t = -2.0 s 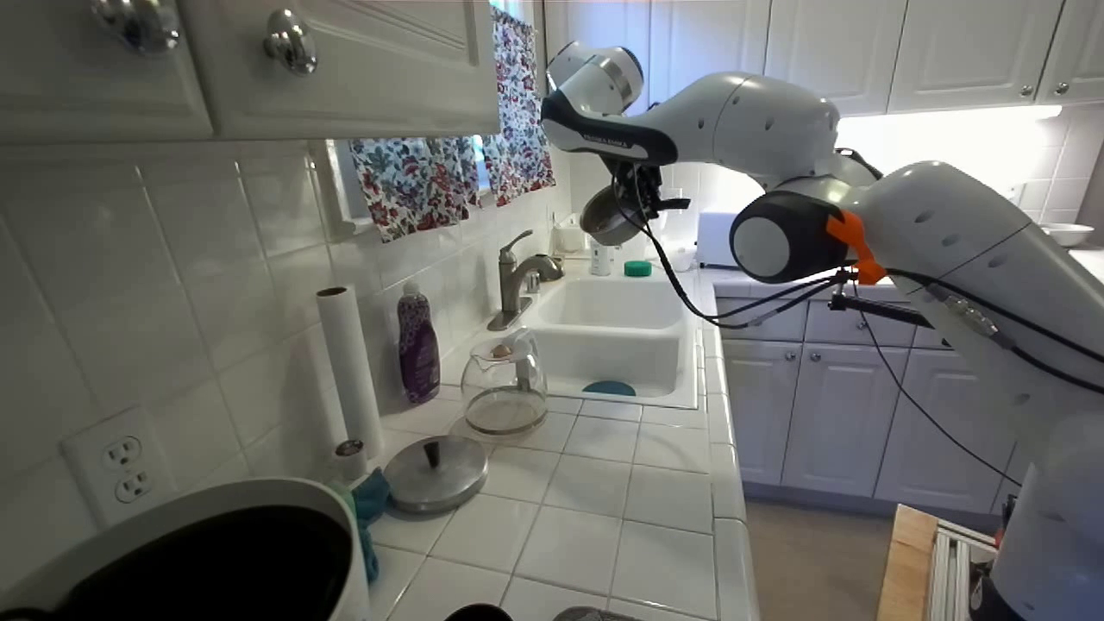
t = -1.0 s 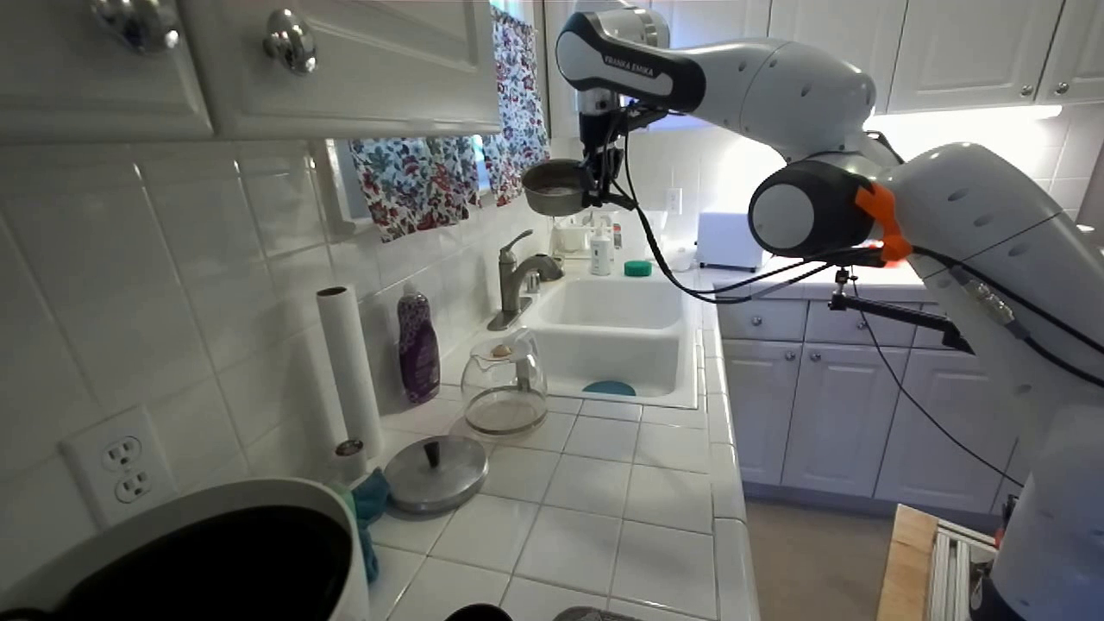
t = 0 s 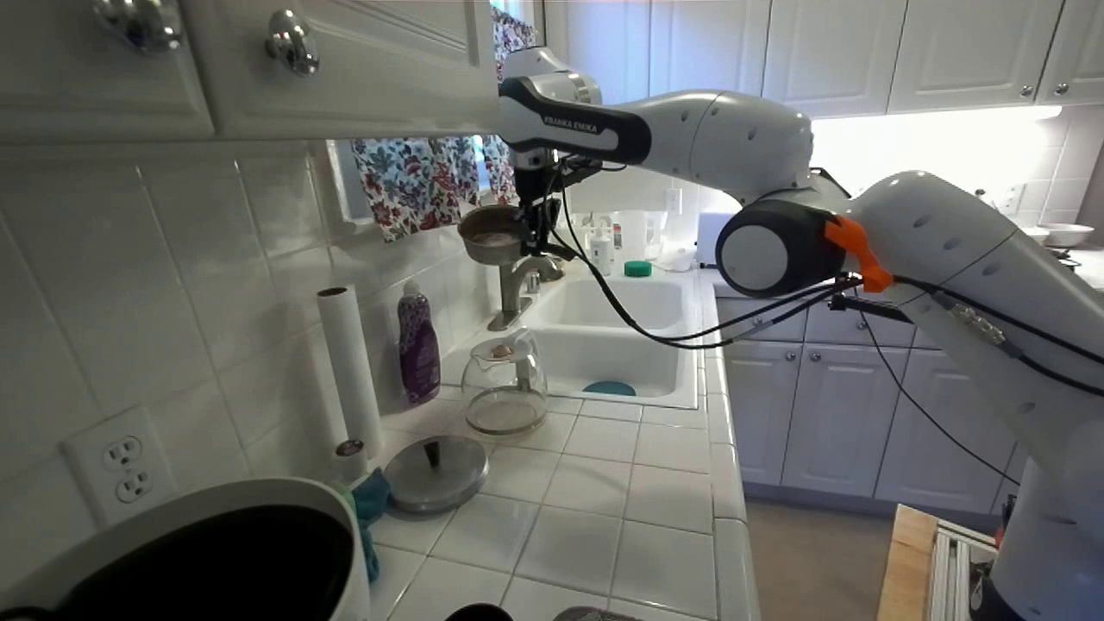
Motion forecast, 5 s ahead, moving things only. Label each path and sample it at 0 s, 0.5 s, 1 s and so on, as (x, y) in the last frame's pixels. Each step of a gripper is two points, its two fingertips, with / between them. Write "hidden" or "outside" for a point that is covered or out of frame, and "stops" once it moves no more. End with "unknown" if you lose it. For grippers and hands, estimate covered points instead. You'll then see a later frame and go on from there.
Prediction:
small gray saucepan with black handle: (497, 235) (481, 235) (486, 247) (488, 253) (482, 265) (475, 271) (482, 254) (501, 247) (522, 235) (534, 235) (544, 238)
gripper: (545, 250)/(539, 254) (518, 252)/(511, 256) (527, 264)/(520, 266) (534, 271)/(527, 273) (529, 283)/(521, 286) (519, 289)/(510, 291) (524, 271)/(514, 272) (543, 262)/(533, 263) (567, 244)/(557, 246) stops

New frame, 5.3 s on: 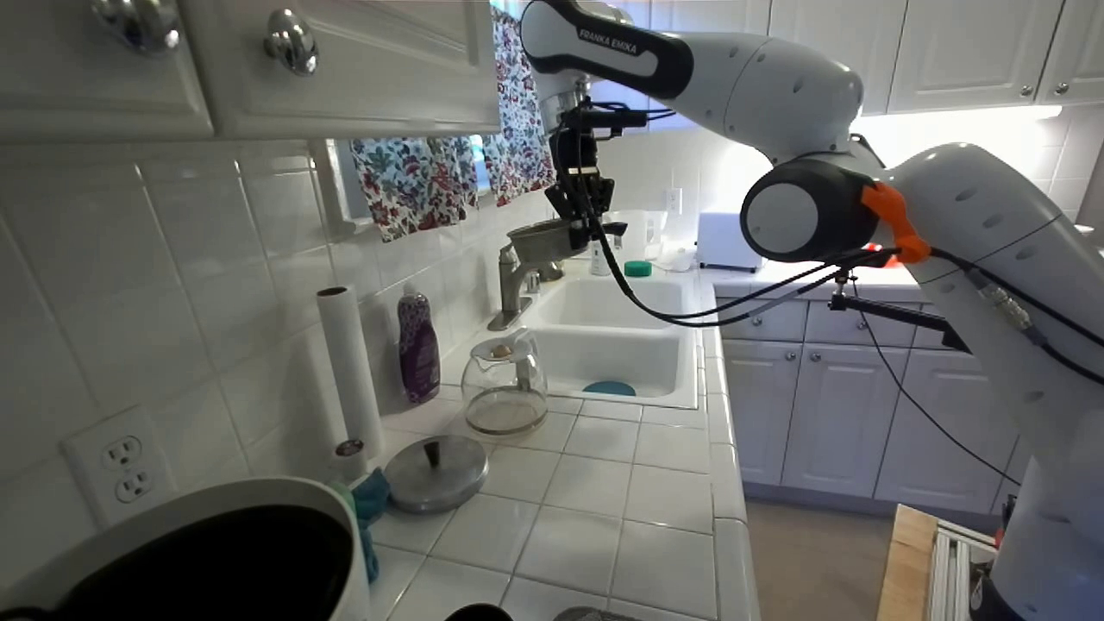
small gray saucepan with black handle: (550, 240) (550, 241) (550, 243) (552, 243) (576, 237) (599, 234) (617, 232) (634, 231) (651, 230) (669, 238) (690, 254)
gripper: (597, 240)/(588, 242) (613, 223)/(604, 226) (600, 240)/(590, 243) (601, 241)/(591, 243) (626, 233)/(619, 236) (650, 229)/(643, 231) (654, 232)/(647, 234) (657, 237)/(650, 239) (697, 230)/(688, 230) (701, 233)/(691, 232) (698, 266)/(688, 265)

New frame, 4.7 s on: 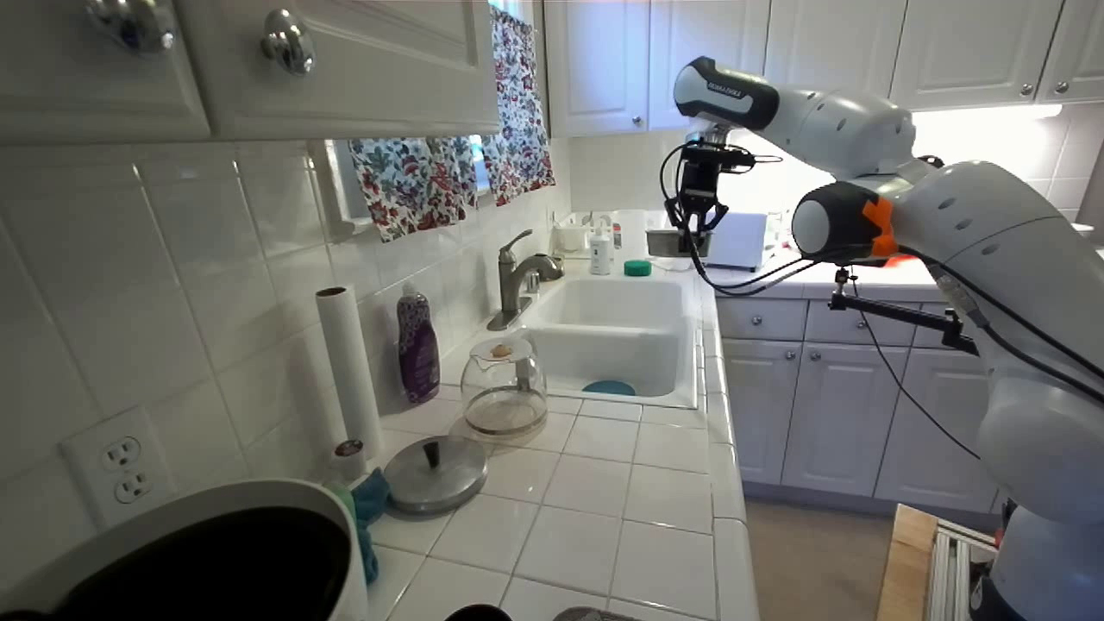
small gray saucepan with black handle: (678, 242) (701, 264) (712, 274) (718, 285) (721, 297) (717, 295) (712, 293) (709, 295) (705, 297) stops
gripper: (696, 249)/(686, 248) (704, 274)/(694, 273) (709, 281)/(699, 280) (714, 293)/(705, 291) (718, 304)/(708, 304) (712, 304)/(703, 304) (706, 308)/(698, 307) (701, 313)/(693, 313) (696, 315)/(687, 314) stops

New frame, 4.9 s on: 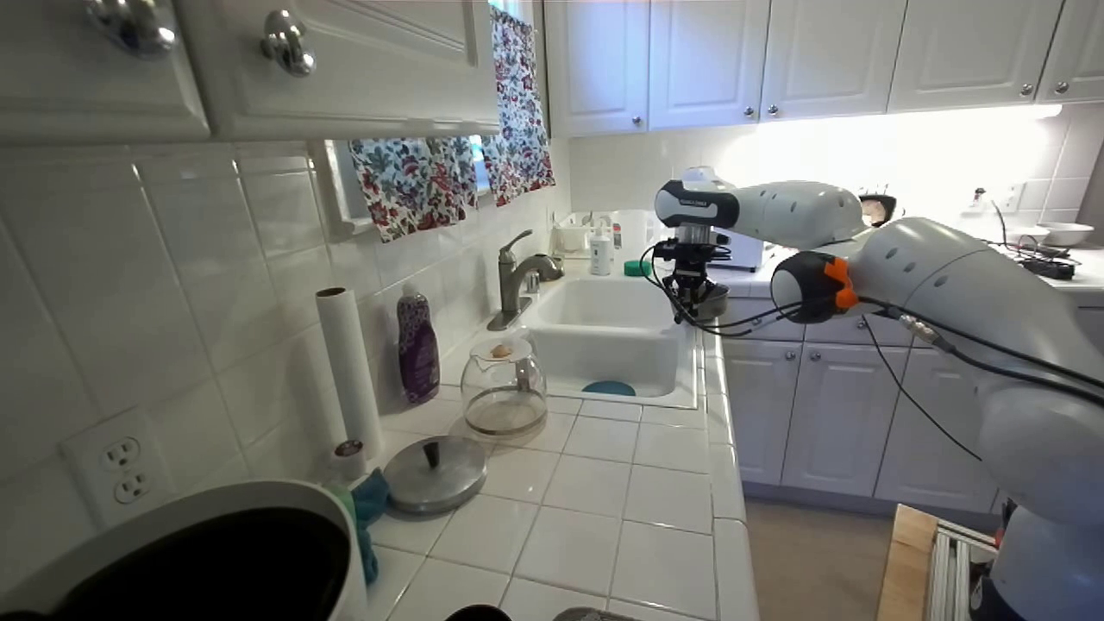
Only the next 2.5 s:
gripper: (692, 317)/(684, 316) (690, 316)/(682, 315) (691, 316)/(683, 314) (689, 315)/(681, 313) (694, 312)/(672, 306) (692, 306)/(661, 298)

